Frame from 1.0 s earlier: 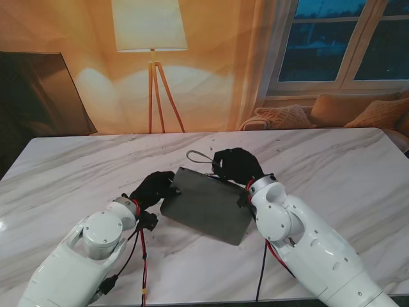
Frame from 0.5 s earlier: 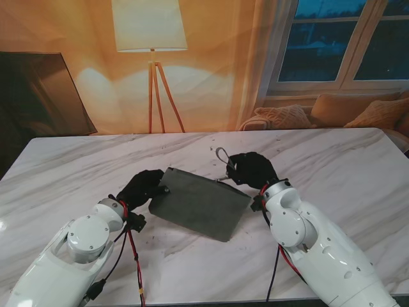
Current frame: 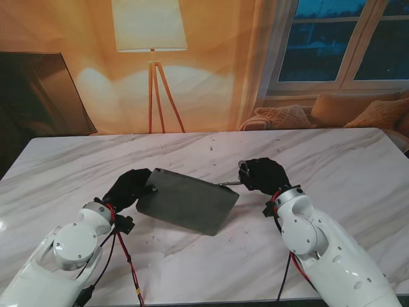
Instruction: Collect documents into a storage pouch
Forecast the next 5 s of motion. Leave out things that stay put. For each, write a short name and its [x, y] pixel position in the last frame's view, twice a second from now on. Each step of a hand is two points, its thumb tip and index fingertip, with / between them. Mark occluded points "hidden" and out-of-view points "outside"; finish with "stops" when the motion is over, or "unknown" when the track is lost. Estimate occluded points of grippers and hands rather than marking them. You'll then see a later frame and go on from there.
gray zippered pouch with wrist strap: [187, 201] [180, 201] [178, 200] [185, 201] [191, 201] [196, 186] [200, 178] [199, 178] [192, 184] [190, 190] [189, 196]
left black robot hand: [155, 189]/[157, 176] [148, 188]/[151, 175] [146, 187]/[149, 174] [155, 185]/[158, 172] [164, 182]/[167, 169] [167, 172]/[167, 160] [170, 167]/[169, 157] [171, 170]/[169, 160] [165, 178]/[162, 166] [157, 185]/[153, 169] [150, 192]/[143, 171]
right black robot hand: [242, 175]/[241, 168] [250, 181]/[250, 175] [254, 184]/[255, 178] [250, 184]/[249, 173] [245, 184]/[243, 168] [247, 182]/[245, 165] [247, 183]/[246, 165] [243, 190]/[241, 170] [241, 197]/[239, 177] [238, 199]/[236, 179] [236, 201]/[233, 180]

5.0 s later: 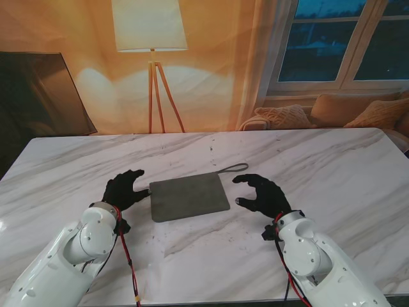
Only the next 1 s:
left black robot hand: [150, 192]/[143, 171] [168, 196]/[166, 173] [179, 195]/[179, 169]
right black robot hand: [236, 201]/[233, 180] [239, 199]/[235, 174] [237, 198]/[235, 171]

